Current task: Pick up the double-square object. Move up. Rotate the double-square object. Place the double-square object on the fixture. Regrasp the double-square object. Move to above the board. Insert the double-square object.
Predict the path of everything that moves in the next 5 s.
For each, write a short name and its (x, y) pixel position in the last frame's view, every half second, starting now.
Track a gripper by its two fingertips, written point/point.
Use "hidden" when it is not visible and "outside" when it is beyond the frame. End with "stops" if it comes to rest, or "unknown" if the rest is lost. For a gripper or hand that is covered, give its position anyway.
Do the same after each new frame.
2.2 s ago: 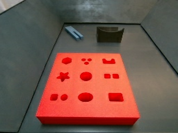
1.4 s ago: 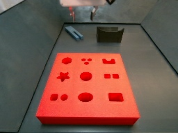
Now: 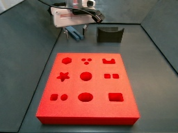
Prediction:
blue two-pronged double-square block: (74, 33) (74, 33) (74, 33) (74, 32) (73, 25) (75, 16) (78, 11) (80, 11) (82, 12) (85, 13) (87, 13)
gripper: (84, 36)/(69, 38) (81, 37)/(73, 39) (79, 37)/(73, 39) (80, 37)/(73, 38) (80, 31)/(73, 32) (83, 20)/(76, 21) (83, 16)/(76, 16) (83, 16)/(76, 16) (83, 17)/(76, 16) (82, 17)/(77, 15) (81, 17)/(78, 15)

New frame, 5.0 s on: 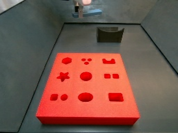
blue two-pronged double-square block: (87, 13) (88, 14) (88, 16) (87, 17) (86, 18) (82, 19) (78, 19) (79, 25) (79, 31) (80, 37) (80, 37)
gripper: (81, 17)/(78, 15) (80, 18)/(79, 15) (78, 18)/(81, 15) (77, 17)/(82, 15) (76, 17)/(83, 16) (76, 17)/(83, 16) (76, 16)/(83, 16) (76, 23)/(83, 23) (76, 32)/(83, 32) (73, 31)/(87, 31) (72, 22)/(88, 22)

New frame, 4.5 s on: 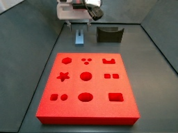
gripper: (73, 31)/(87, 31) (72, 22)/(88, 22) (71, 16)/(87, 15) (72, 19)/(86, 16) (74, 20)/(84, 15) (76, 20)/(82, 15) (79, 20)/(80, 14) (82, 20)/(77, 15) (84, 20)/(75, 15) (86, 19)/(73, 16) (87, 18)/(72, 17)

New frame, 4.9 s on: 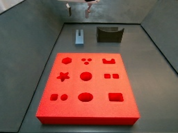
blue two-pronged double-square block: (80, 37) (80, 37) (80, 37) (79, 37) (78, 37) (78, 29) (77, 19) (76, 7) (82, 2) (93, 3) (102, 4)
gripper: (87, 18)/(72, 16) (87, 17)/(71, 17) (87, 25)/(71, 25) (87, 33)/(72, 33) (83, 34)/(77, 34) (83, 26)/(76, 26) (83, 17)/(76, 17) (83, 6)/(75, 6) (88, 1)/(79, 2) (98, 3)/(89, 4) (107, 4)/(98, 5)

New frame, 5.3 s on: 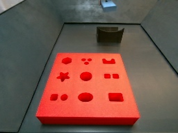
blue two-pronged double-square block: (108, 4) (110, 0) (111, 0) (112, 6) (112, 19) (112, 23) (111, 28) stops
gripper: (111, 4)/(102, 5) (114, 2)/(106, 2) (116, 2)/(108, 2) (114, 14)/(106, 14) (113, 27)/(106, 27) (113, 34)/(106, 34) (119, 28)/(103, 28) (121, 16)/(104, 16) (126, 7)/(107, 6) outside outside

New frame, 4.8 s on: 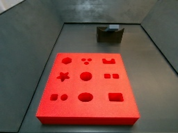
blue two-pronged double-square block: (111, 29) (111, 29) (111, 29) (111, 29) (111, 29) (111, 29) (111, 29) (111, 29) (112, 19) (113, 10) (112, 1)
gripper: outside outside outside outside outside outside (124, 12)/(105, 12) (121, 25)/(104, 25) (115, 32)/(108, 31) (117, 16)/(109, 17) outside

